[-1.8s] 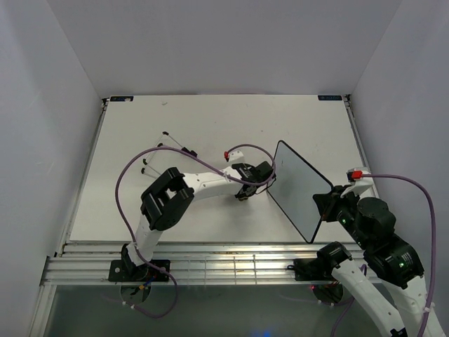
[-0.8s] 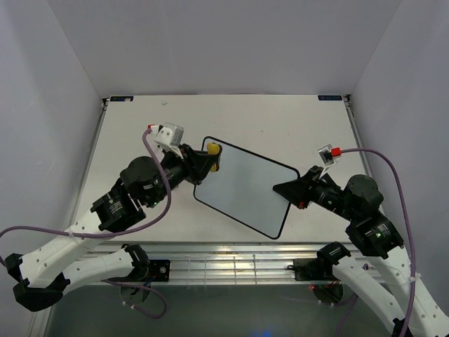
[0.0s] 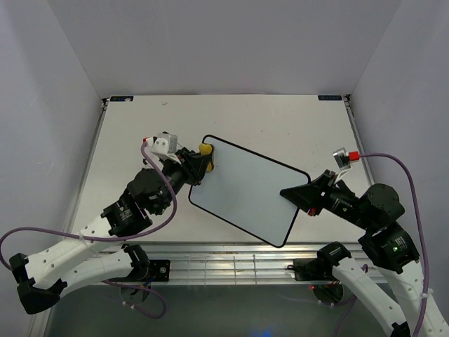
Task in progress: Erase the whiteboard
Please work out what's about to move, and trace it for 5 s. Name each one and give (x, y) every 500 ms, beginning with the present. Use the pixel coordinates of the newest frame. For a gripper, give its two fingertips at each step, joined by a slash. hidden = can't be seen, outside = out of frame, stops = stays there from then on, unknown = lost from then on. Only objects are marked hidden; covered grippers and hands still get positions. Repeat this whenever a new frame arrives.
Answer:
black-framed whiteboard: (247, 190) (251, 184) (253, 182) (257, 178) (275, 163) (289, 151) (281, 165) (256, 175) (241, 192) (235, 201) (233, 201)
yellow bone-shaped eraser: (206, 157) (228, 163) (213, 151) (236, 171) (228, 179) (204, 193) (204, 203) (204, 203) hidden hidden hidden
robot's left gripper: (204, 153)/(209, 154) (225, 159)/(230, 161) (214, 149)/(219, 150) (237, 164)/(241, 166) (207, 163)/(211, 163) (202, 189)/(206, 188) (197, 196)/(218, 191) (169, 144)/(187, 141) (191, 178)/(192, 202) (190, 204)/(189, 209) (189, 207)/(189, 207)
robot's right gripper: (281, 190)/(281, 190) (282, 185)/(282, 185) (284, 184)/(285, 184) (282, 181)/(282, 181) (308, 165)/(308, 165) (316, 161)/(316, 161) (305, 171)/(305, 171) (290, 170)/(290, 170) (276, 187)/(276, 187) stops

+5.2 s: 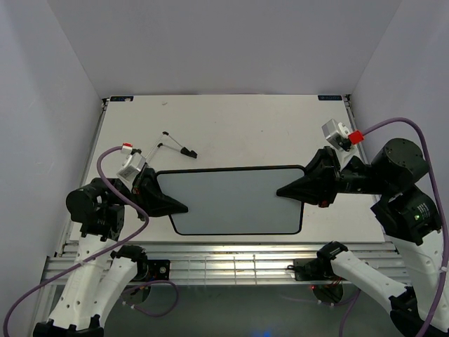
black-framed whiteboard: (232, 201) (230, 165) (181, 127) (161, 135) (167, 145) (168, 145) (165, 143) (161, 143) (158, 145) stops
robot's left gripper: (189, 206)/(188, 207) (192, 179)/(192, 180) (169, 147)/(169, 147) (152, 156)/(153, 156) (157, 163)/(157, 163) (158, 165)/(159, 165) (154, 163)/(155, 163) (151, 162)/(152, 162) (150, 167)/(150, 167) (154, 171)/(158, 171) (152, 177)/(160, 176)
robot's right gripper: (277, 189)/(277, 189) (280, 164)/(295, 143) (308, 162)/(335, 153) (301, 181)/(325, 169) (298, 188)/(319, 174) (294, 190)/(315, 175) (292, 192)/(311, 176) (294, 195)/(313, 178) (296, 198)/(315, 180) (299, 201)/(317, 181) (299, 201)/(318, 181)

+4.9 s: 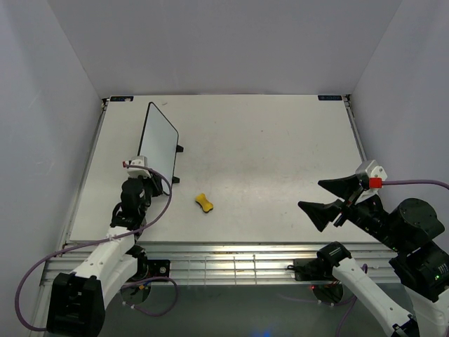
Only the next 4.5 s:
robot's left gripper: (153, 176)/(159, 175) (143, 181)/(165, 178) (141, 182)/(163, 177) (138, 183)/(158, 174) (127, 175)/(149, 164) (102, 163)/(128, 153) (97, 165)/(127, 161) (112, 169)/(140, 166) (108, 171)/(136, 168) (104, 174)/(133, 171)
robot's right gripper: (299, 201)/(318, 181) (299, 201)/(318, 181) (299, 201)/(318, 181) (297, 199)/(315, 180) (290, 191)/(308, 173) (291, 181)/(312, 167) (318, 175)/(347, 170) (336, 184)/(367, 184) stops

